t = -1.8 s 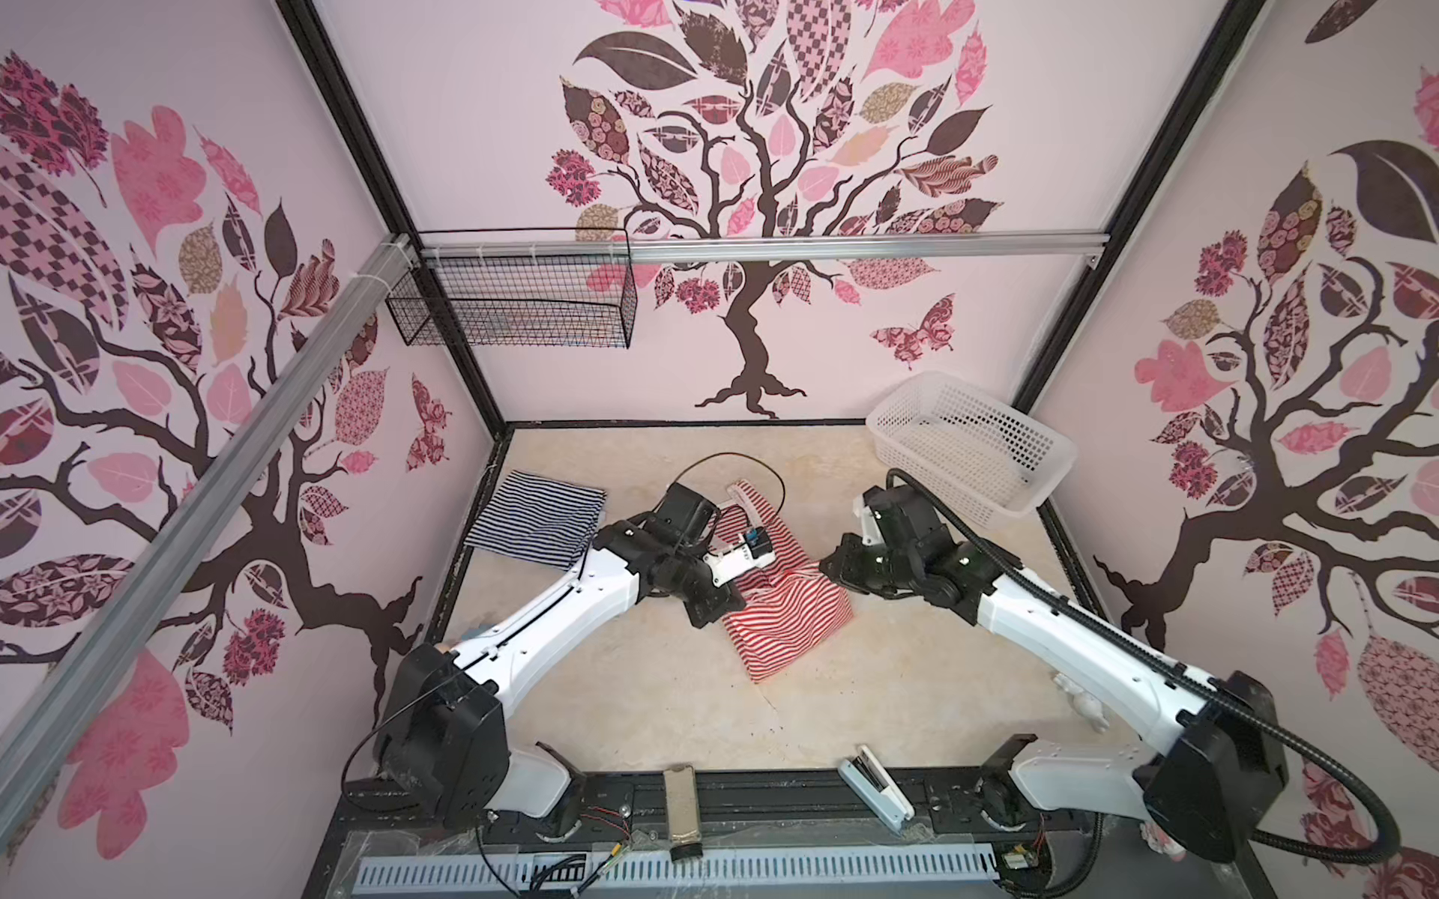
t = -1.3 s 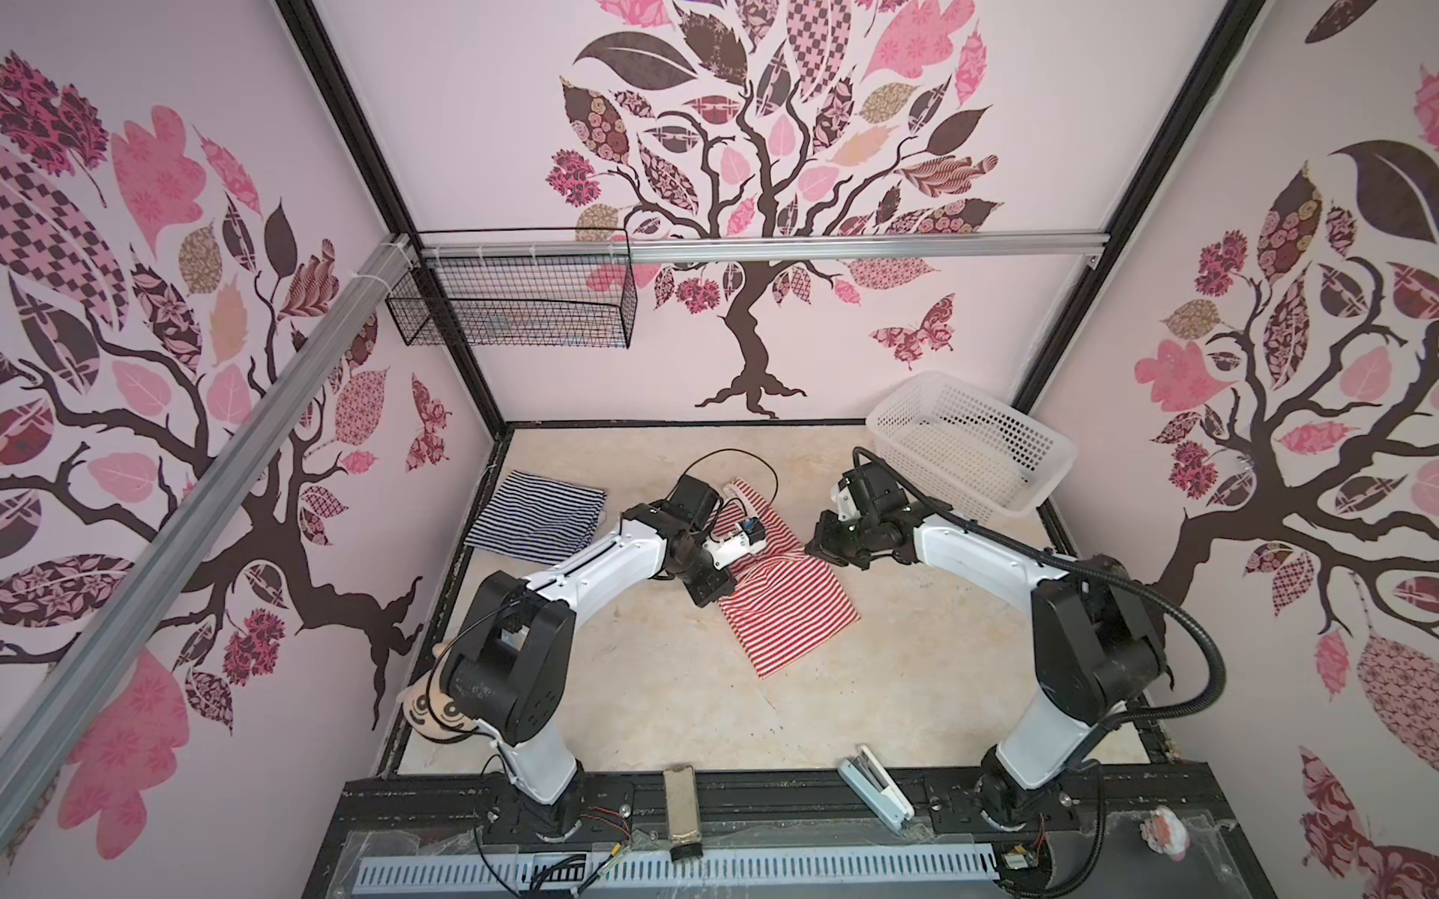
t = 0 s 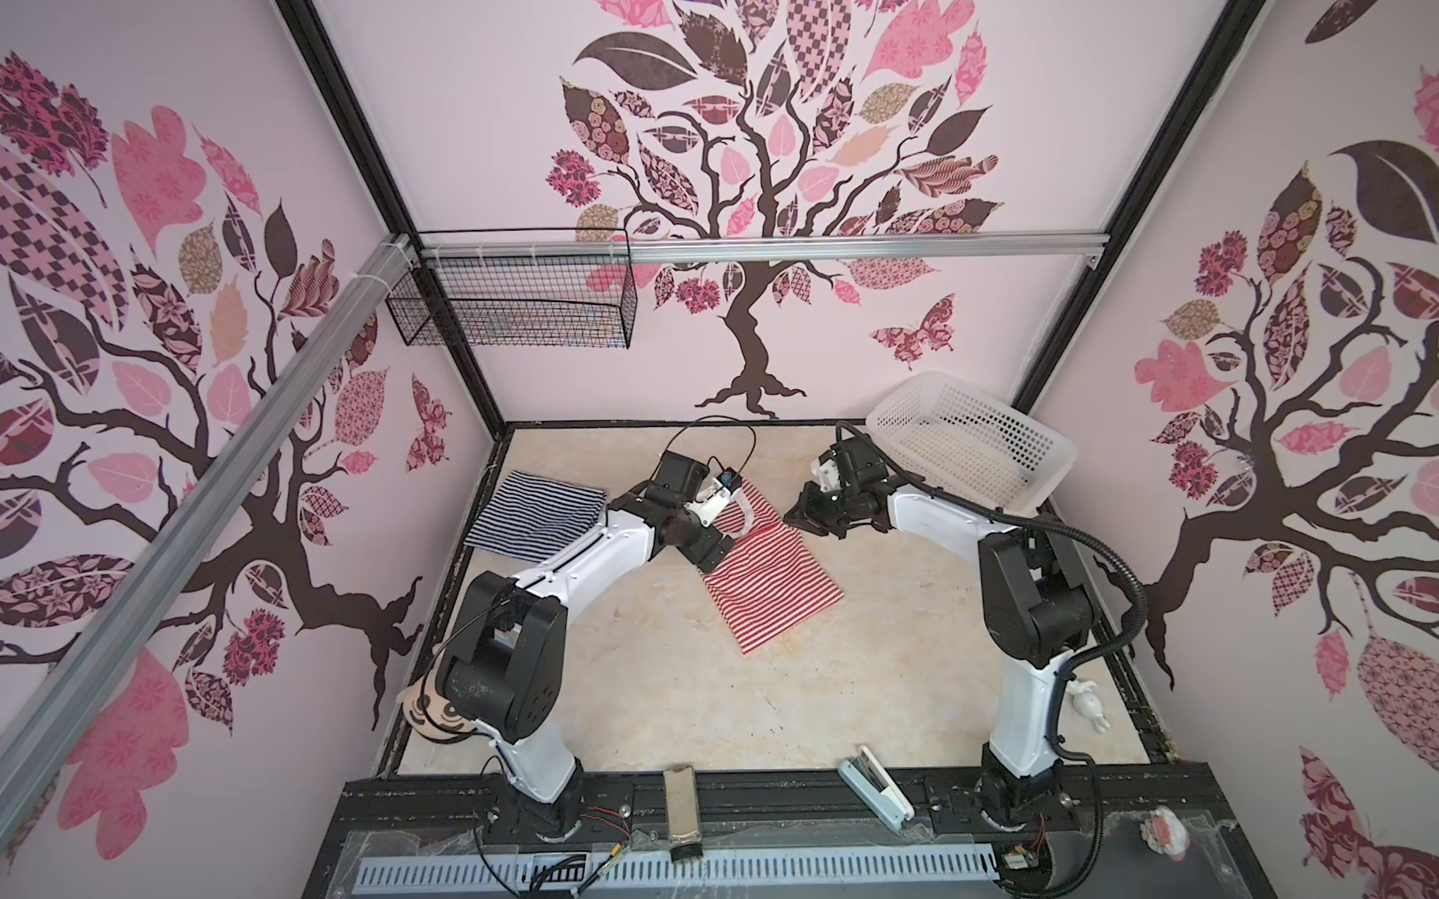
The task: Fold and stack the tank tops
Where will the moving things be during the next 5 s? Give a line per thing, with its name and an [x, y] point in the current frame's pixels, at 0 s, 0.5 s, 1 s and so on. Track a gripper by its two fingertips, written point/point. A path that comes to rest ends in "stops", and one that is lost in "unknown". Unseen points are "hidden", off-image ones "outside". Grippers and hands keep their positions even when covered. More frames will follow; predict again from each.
red and white striped tank top: [762, 569] [762, 569] [761, 568] [757, 563] [753, 559] [756, 570] [764, 592] [772, 614] [776, 623] stops
left gripper: [726, 555]/[715, 569] [727, 565]/[716, 579] [729, 576]/[717, 590] [729, 593]/[715, 607] [730, 609]/[713, 625] [725, 629]/[707, 645] [715, 652]/[698, 666] [705, 674]/[689, 688] [719, 705]/[707, 716] [735, 718]/[726, 727] [742, 724]/[732, 733]
right gripper: [782, 517]/[789, 526] [782, 527]/[789, 536] [783, 539]/[790, 548] [786, 557]/[792, 567] [788, 575]/[795, 586] [797, 605]/[804, 616] [810, 642]/[816, 653] [822, 679]/[829, 691] [825, 696]/[832, 707] [831, 701]/[838, 711] [838, 703]/[844, 712]

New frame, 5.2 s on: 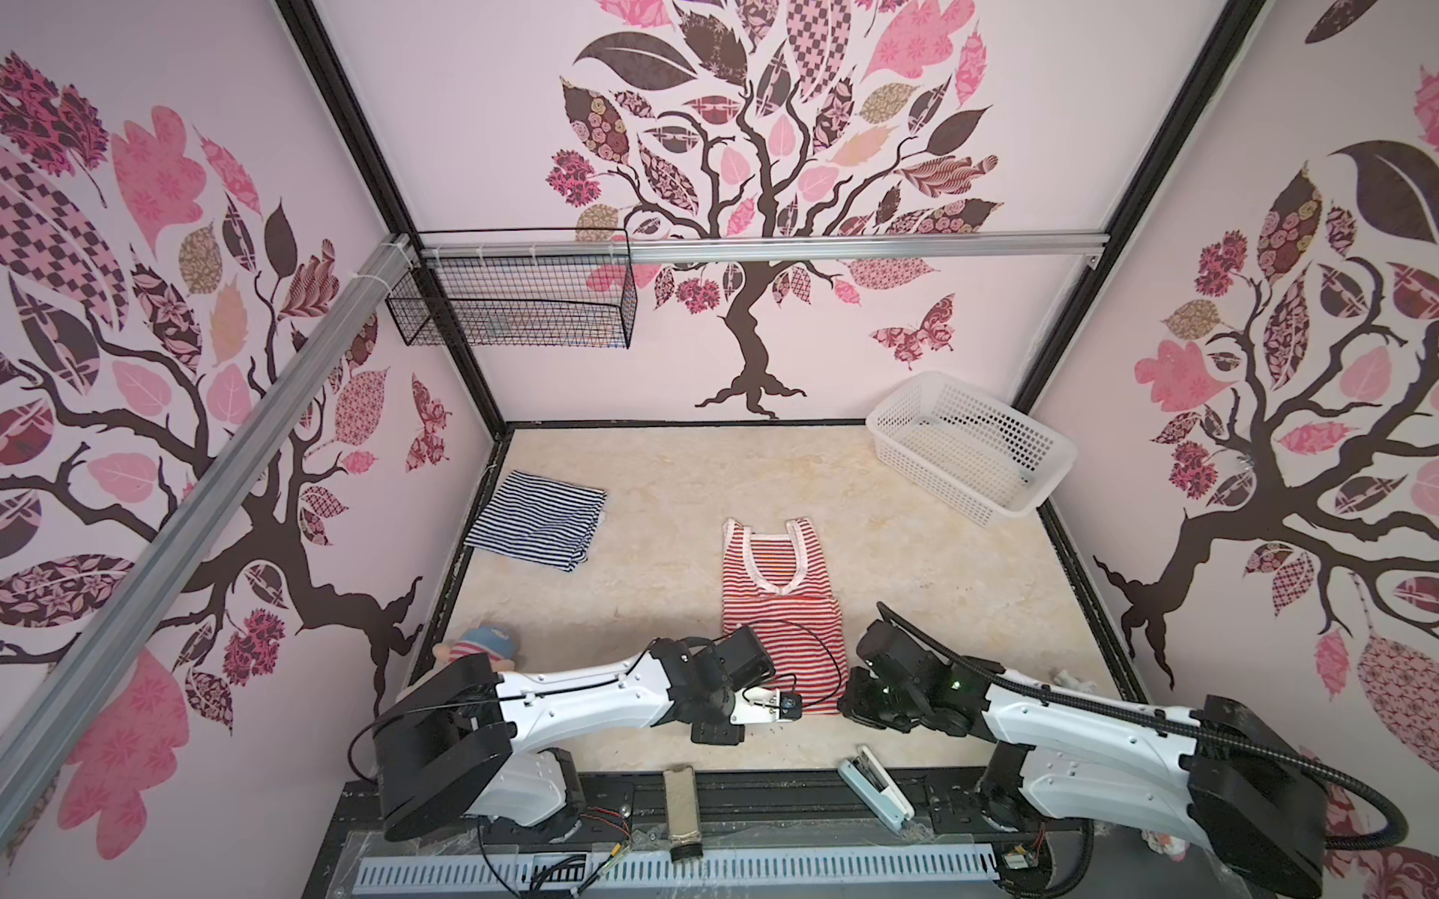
red and white striped tank top: [782, 625] [778, 626] [774, 627] [779, 636] [806, 654] [813, 649] [818, 647] [820, 648] [822, 649] [805, 632] [785, 613]
left gripper: [744, 728]/[735, 737] [745, 731]/[736, 740] [746, 733]/[737, 742] [756, 740]/[747, 749] [774, 748]/[765, 757] [788, 739]/[779, 746] [825, 753]/[816, 762] [848, 747]/[838, 757] [834, 701]/[820, 712] [798, 643]/[784, 654] [767, 649]/[752, 660]
right gripper: [839, 703]/[845, 712] [840, 697]/[846, 707] [840, 691]/[847, 702] [846, 675]/[853, 687] [860, 649]/[867, 660] [870, 645]/[877, 656] [879, 654]/[886, 665] [880, 656]/[887, 667] [881, 664]/[888, 676] [863, 670]/[870, 681] [845, 672]/[852, 682]

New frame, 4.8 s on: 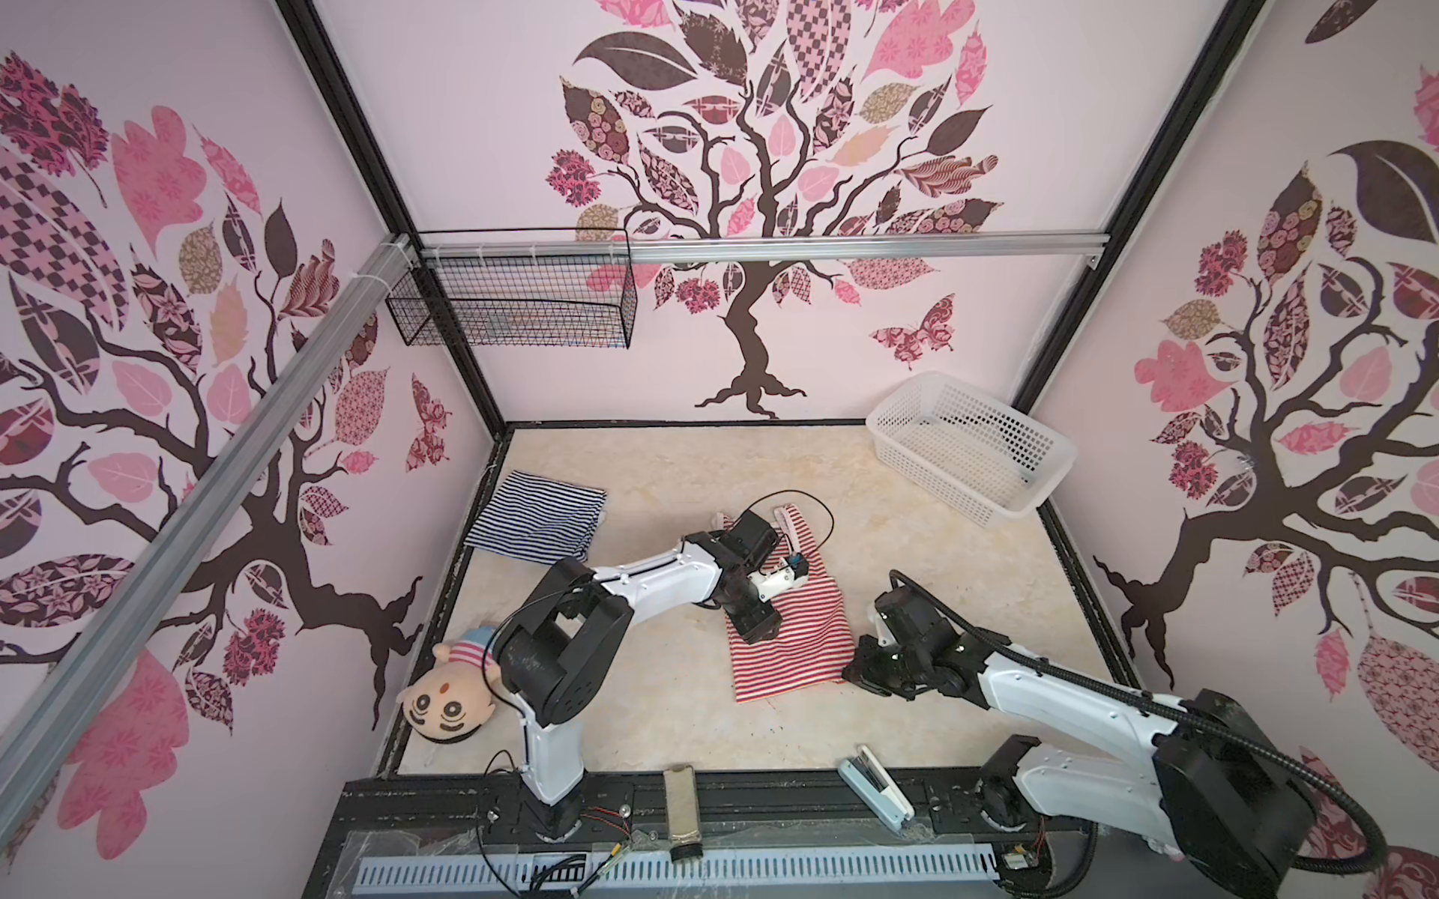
red and white striped tank top: [785, 614] [785, 611] [785, 609] [785, 609] [785, 609] [783, 615] [787, 623] [801, 628] [780, 602] [754, 580] [757, 581]
left gripper: [778, 629]/[762, 641] [751, 679]/[737, 690] [764, 712]/[753, 721] [755, 719]/[744, 728] [755, 721]/[744, 730] [765, 721]/[755, 730] [774, 712]/[765, 720] [771, 657]/[762, 664] [736, 592]/[729, 599] [708, 561]/[698, 569] [718, 593]/[708, 602]
right gripper: [843, 670]/[850, 681] [848, 674]/[854, 683] [852, 676]/[859, 685] [852, 676]/[859, 685] [852, 676]/[859, 685] [855, 662]/[861, 671] [858, 641]/[865, 650] [857, 598]/[862, 607] [816, 553]/[823, 562] [784, 540]/[791, 549] [796, 570]/[803, 579]

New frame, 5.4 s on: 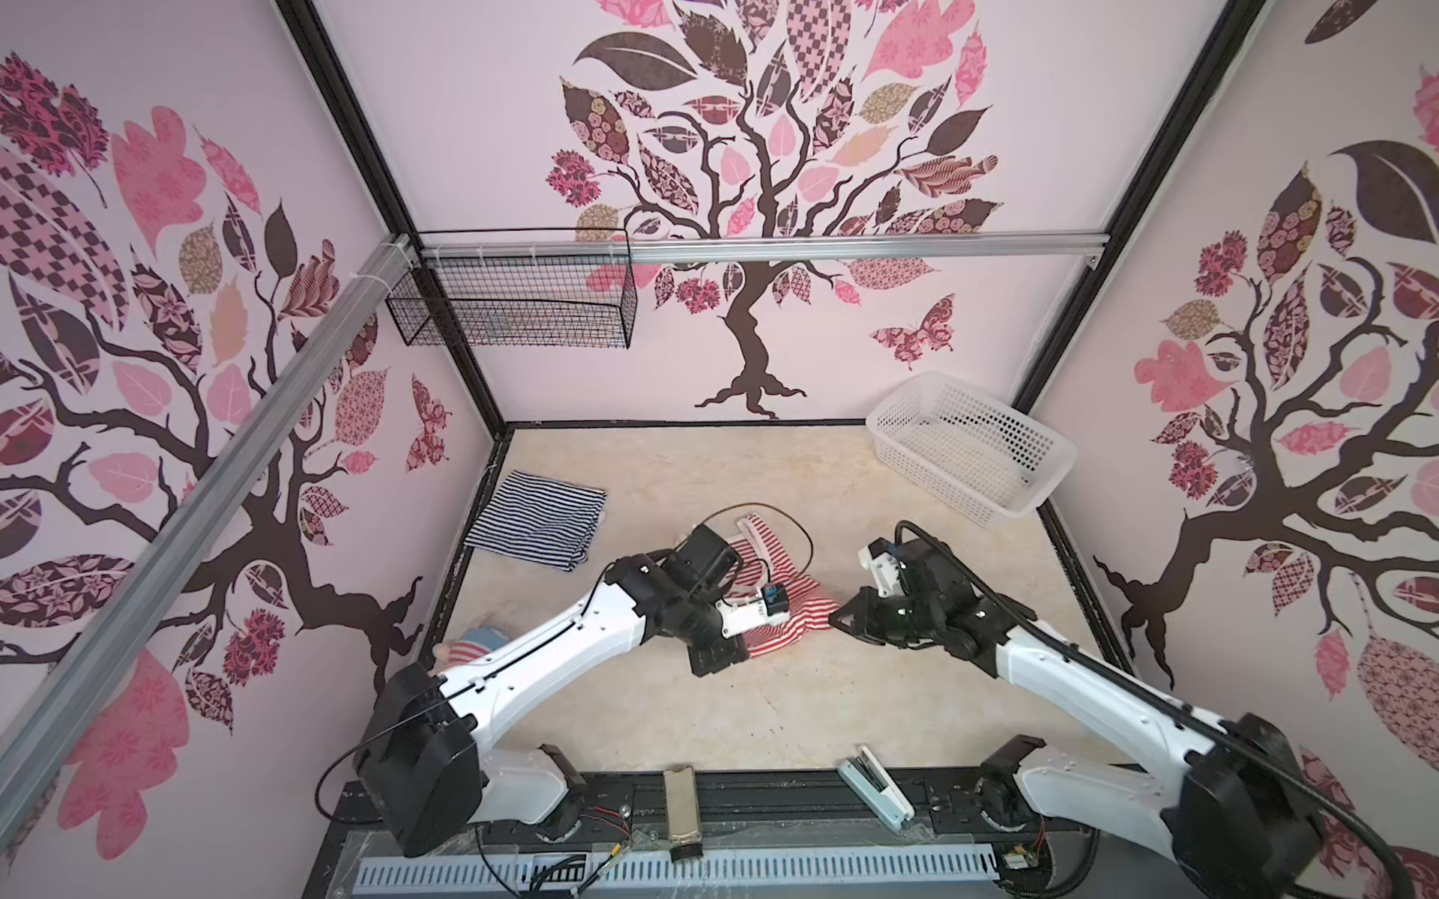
red and white striped tank top: [773, 596] [805, 652] [764, 629] [760, 624] [756, 619] [754, 612] [755, 602] [753, 600] [751, 598] [786, 611] [833, 621]
navy and white striped tank top: [537, 519] [537, 519] [537, 519] [537, 519] [537, 519] [537, 519] [537, 519] [537, 519] [537, 519] [565, 535] [662, 574]
left gripper: [747, 652]/[737, 661] [753, 656]/[744, 663] [717, 616]/[706, 627] [717, 616]/[705, 628] [717, 616]/[704, 629] [716, 613]/[703, 626] [713, 605]/[699, 618] [614, 515]/[603, 535] [585, 510]/[573, 530] [613, 538]/[603, 553] [705, 578]/[696, 592]
right gripper: [830, 616]/[836, 625] [839, 593]/[845, 602] [791, 584]/[798, 593] [785, 586]/[793, 595] [779, 588]/[788, 597] [774, 582]/[783, 591] [769, 564]/[778, 575] [753, 600]/[762, 614] [751, 602]/[760, 616] [786, 618]/[795, 632] [832, 630]/[841, 644]

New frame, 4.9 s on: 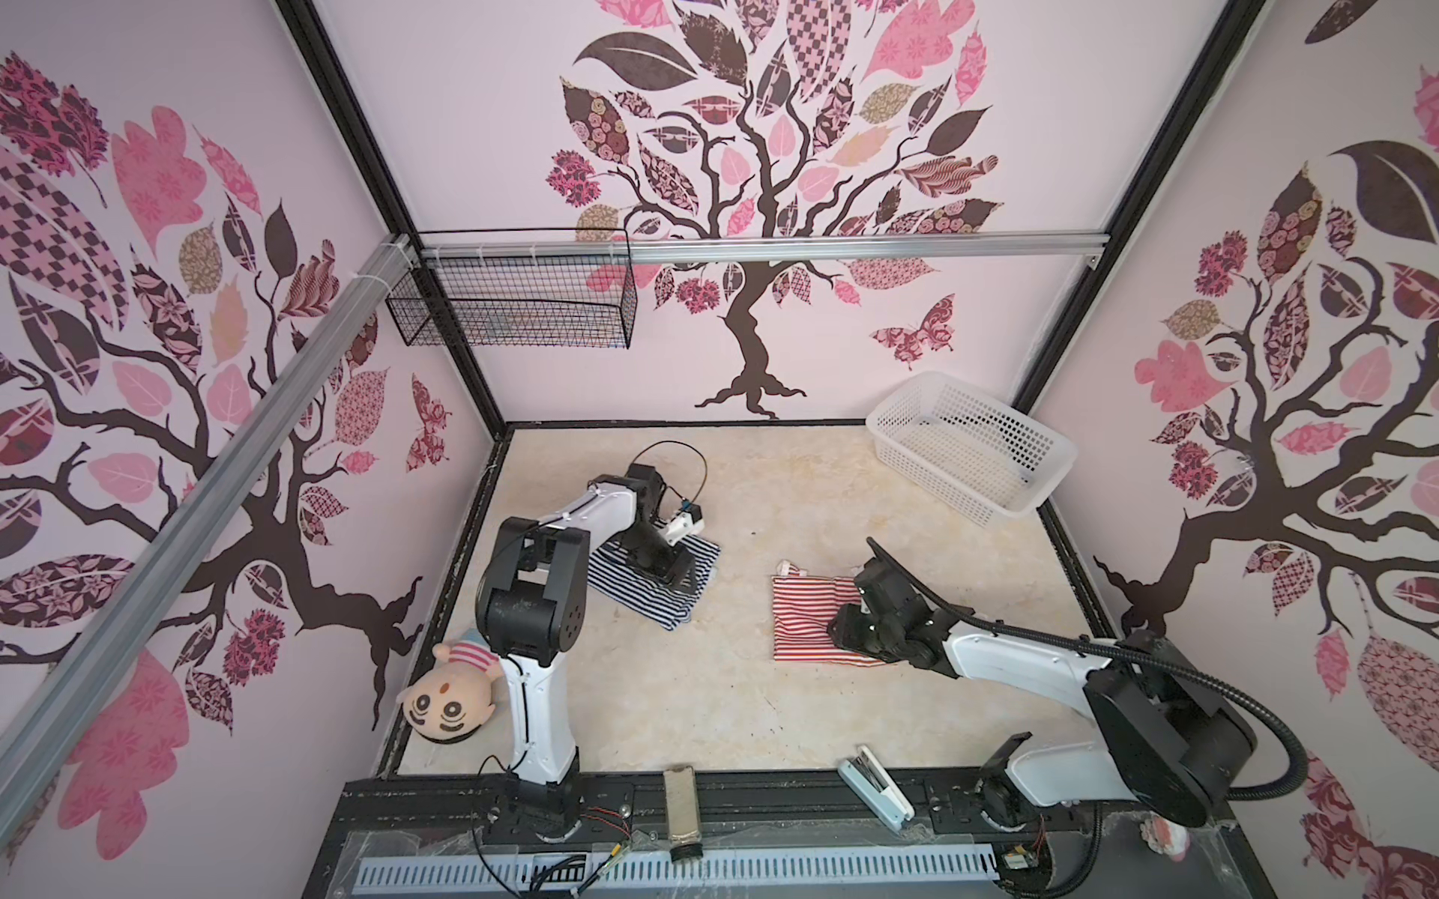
red and white striped tank top: [827, 618] [857, 634] [860, 639] [861, 641] [861, 641] [863, 647] [858, 638] [843, 618] [843, 616] [844, 613] [844, 602]
navy and white striped tank top: [650, 571] [708, 587] [710, 573] stops
left gripper: [693, 575]/[684, 589] [755, 589]/[747, 602] [784, 565]/[771, 578] [815, 599]/[804, 612] [823, 594]/[812, 607] [832, 600]/[821, 610] [819, 596]/[810, 605] [801, 582]/[792, 591] [802, 582]/[793, 591] [807, 575]/[798, 584] [813, 559]/[804, 569]
right gripper: [827, 627]/[836, 641] [852, 643]/[861, 659] [863, 632]/[876, 653] [886, 676]/[897, 696] [897, 682]/[906, 700] [906, 669]/[915, 687] [910, 678]/[918, 697] [902, 672]/[911, 692] [890, 643]/[906, 665] [893, 636]/[905, 654] [890, 625]/[899, 639]

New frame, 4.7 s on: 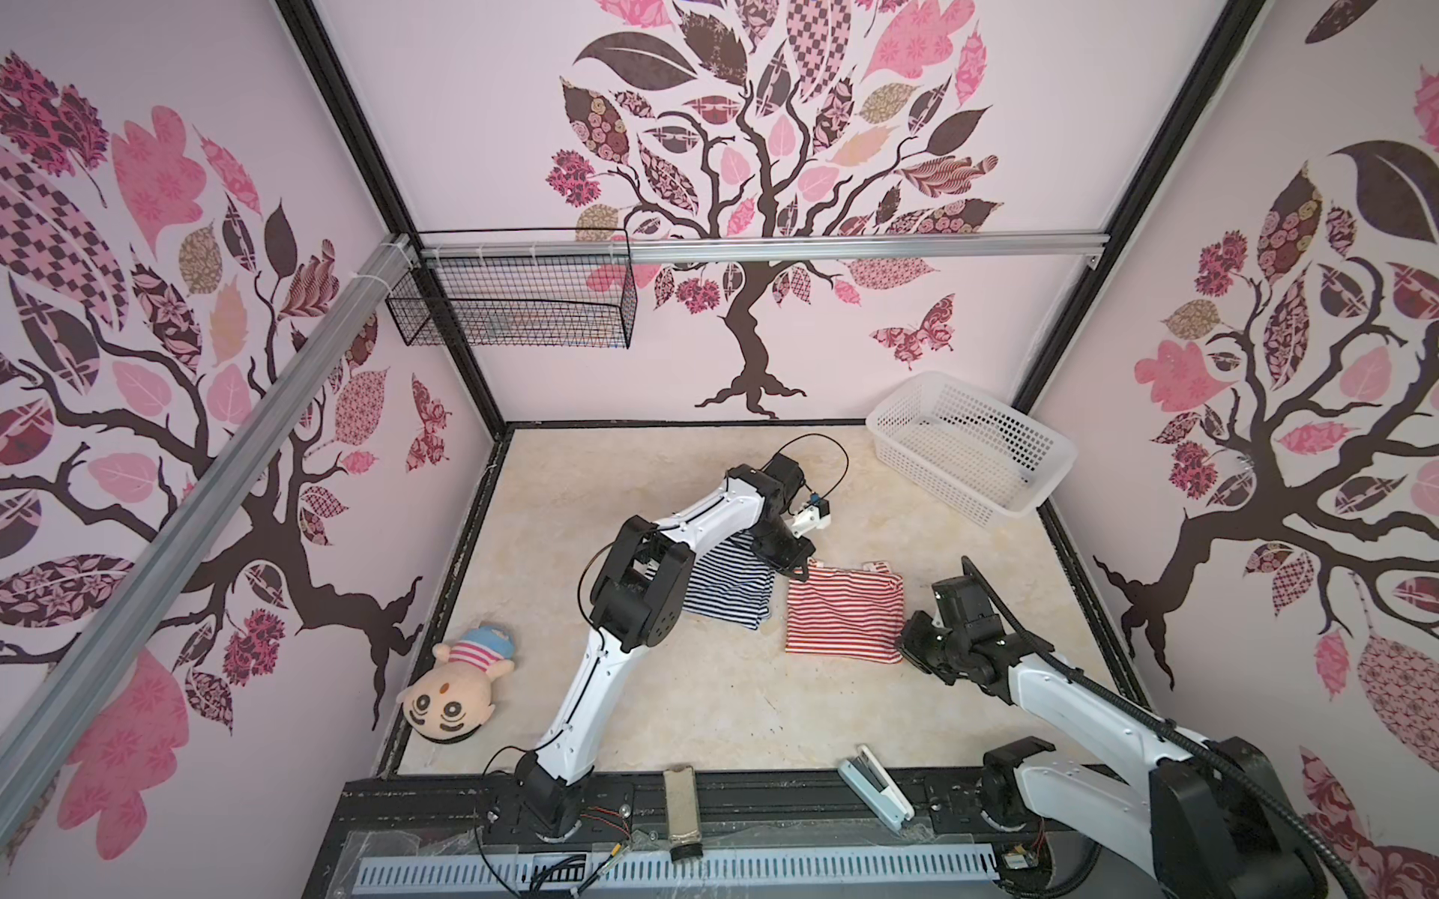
red and white striped tank top: [845, 611] [843, 596] [792, 551] [759, 543] [739, 561] [719, 579] stops
left gripper: [809, 571]/[801, 580] [816, 551]/[807, 562] [768, 501]/[759, 512] [737, 491]/[728, 502] [718, 508]/[709, 519] [699, 525]/[690, 536] [671, 523]/[657, 538] [670, 541]/[655, 556] [676, 566]/[662, 580] [682, 591]/[669, 604] [684, 596]/[670, 609]
right gripper: [897, 638]/[906, 654] [886, 616]/[895, 629] [830, 584]/[837, 596] [796, 580]/[803, 592] [778, 597]/[786, 609] [759, 613]/[768, 626] [766, 578]/[773, 595] [768, 566]/[776, 582] [768, 562]/[776, 577] [767, 558]/[776, 572] [738, 573]/[747, 584]

